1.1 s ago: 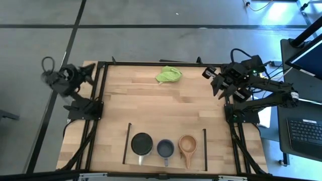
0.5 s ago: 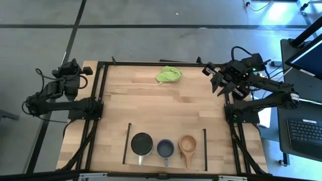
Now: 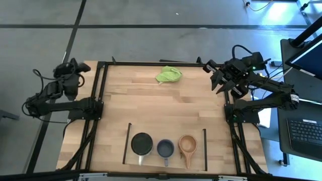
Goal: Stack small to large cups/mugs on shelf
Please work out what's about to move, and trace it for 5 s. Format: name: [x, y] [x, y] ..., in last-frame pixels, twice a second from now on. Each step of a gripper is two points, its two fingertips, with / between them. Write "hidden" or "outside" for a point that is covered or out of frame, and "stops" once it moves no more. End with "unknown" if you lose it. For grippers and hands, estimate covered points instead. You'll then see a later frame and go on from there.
robot's left gripper: [73, 58]/[74, 58] [85, 59]/[85, 59] [100, 62]/[100, 62] [117, 69]/[117, 69] [124, 76]/[125, 77] [131, 92]/[131, 93] [132, 102]/[132, 103] [131, 103]/[131, 104] [133, 100]/[133, 100] stops
robot's right gripper: [217, 93]/[213, 90] [216, 93]/[213, 90] [217, 93]/[213, 90] [217, 94]/[213, 91] [216, 93]/[213, 90] [215, 92]/[211, 89] [207, 93]/[204, 90] [199, 100]/[196, 98] [217, 112]/[214, 110] [219, 117]/[216, 115] [202, 110]/[200, 108]

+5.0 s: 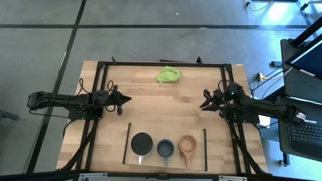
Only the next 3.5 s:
robot's right gripper: [202, 110]/[200, 108] [197, 104]/[198, 103] stops

